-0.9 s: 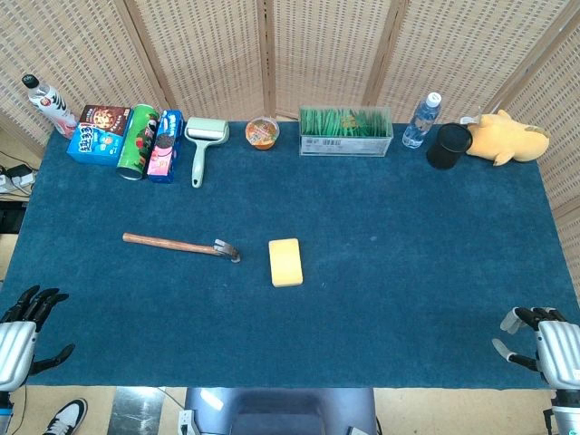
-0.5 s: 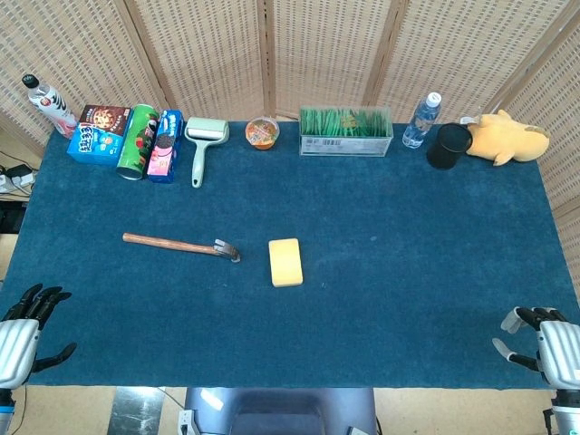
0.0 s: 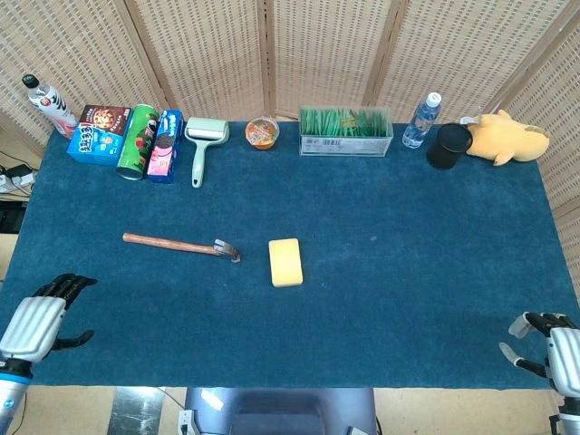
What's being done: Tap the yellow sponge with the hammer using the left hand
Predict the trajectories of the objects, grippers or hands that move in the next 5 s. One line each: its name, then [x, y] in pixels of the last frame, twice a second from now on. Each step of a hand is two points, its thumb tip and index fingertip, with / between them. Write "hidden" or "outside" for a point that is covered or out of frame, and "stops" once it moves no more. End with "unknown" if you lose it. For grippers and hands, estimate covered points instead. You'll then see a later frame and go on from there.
claw hammer with wooden handle: [184, 247] [184, 247] [184, 247] [184, 247] [184, 247] [193, 241] [188, 217] [196, 229] [224, 232] [240, 235] [235, 227]
left robot hand: [92, 333]/[97, 281] [143, 287]/[160, 253] [181, 268]/[199, 241] [191, 259]/[208, 234] [198, 255]/[209, 243] [208, 245]/[218, 235] [199, 228]/[212, 214] [209, 240]/[221, 227] [245, 249]/[256, 234] [260, 249]/[271, 233] [248, 238]/[260, 222]
right robot hand: [500, 343]/[509, 332] [509, 346]/[520, 335] [520, 349]/[532, 338] [522, 349]/[534, 339] [525, 353]/[536, 342] [524, 358]/[536, 347] [517, 356]/[528, 344] [524, 358]/[536, 347] [536, 360]/[550, 350] [541, 361]/[554, 351] [535, 358]/[547, 348]

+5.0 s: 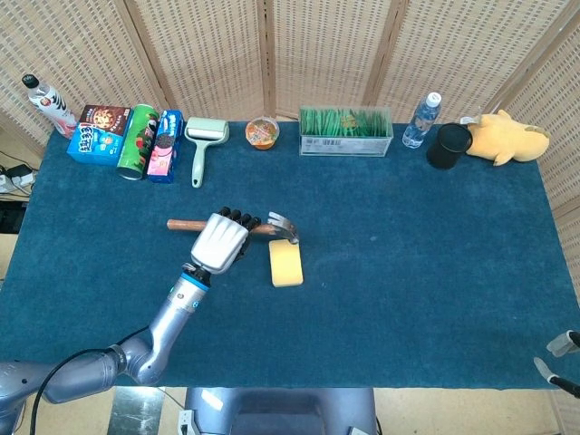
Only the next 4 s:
claw hammer with wooden handle: [235, 227] [234, 237] [235, 239] [199, 235] [161, 246] [167, 258] stops
left robot hand: [248, 238]/[260, 222] [258, 255]/[268, 240] [253, 251]/[264, 235] [211, 242]/[221, 227] [177, 249]/[184, 236] [185, 275]/[198, 221] [156, 279]/[163, 222] [93, 313]/[92, 263] [67, 338]/[60, 287]
right robot hand: [535, 358]/[547, 348] [536, 358]/[549, 348] [536, 357]/[548, 346] [525, 353]/[536, 342] [518, 352]/[529, 341] [519, 350]/[530, 339] [513, 343]/[523, 331] [495, 335]/[503, 323] [483, 336]/[490, 324]

